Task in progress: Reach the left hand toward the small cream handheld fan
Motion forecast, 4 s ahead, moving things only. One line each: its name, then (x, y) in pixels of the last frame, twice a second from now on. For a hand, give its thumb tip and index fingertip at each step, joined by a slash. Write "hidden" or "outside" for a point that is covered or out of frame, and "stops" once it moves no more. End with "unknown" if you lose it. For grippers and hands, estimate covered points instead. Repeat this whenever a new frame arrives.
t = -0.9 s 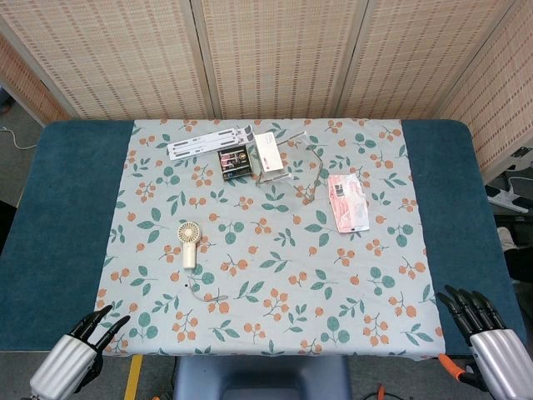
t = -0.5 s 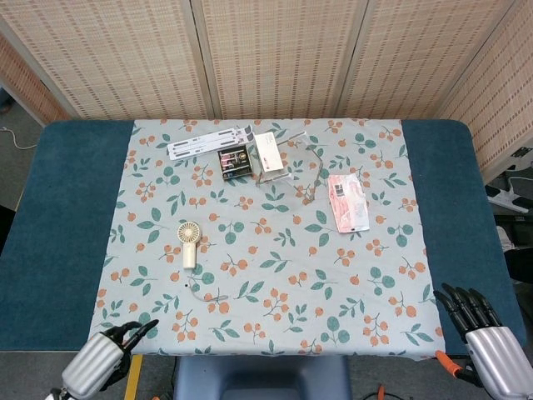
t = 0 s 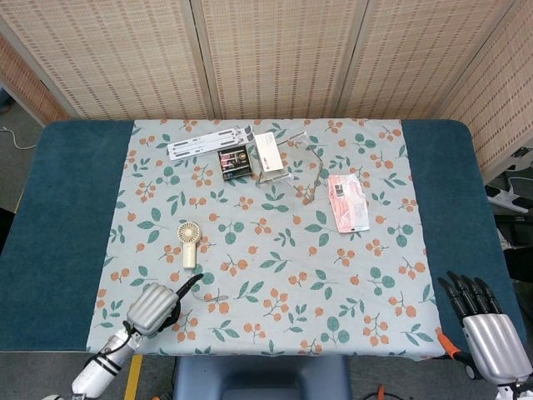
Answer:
left robot hand: (177, 305)/(202, 275) (187, 281)/(208, 251) (176, 277)/(197, 248) (172, 274)/(192, 245) stops
right robot hand: (439, 334)/(438, 278) (442, 330)/(443, 274) (442, 332)/(442, 277) (443, 334)/(443, 277) (444, 333)/(444, 277) (445, 334)/(446, 277) stops

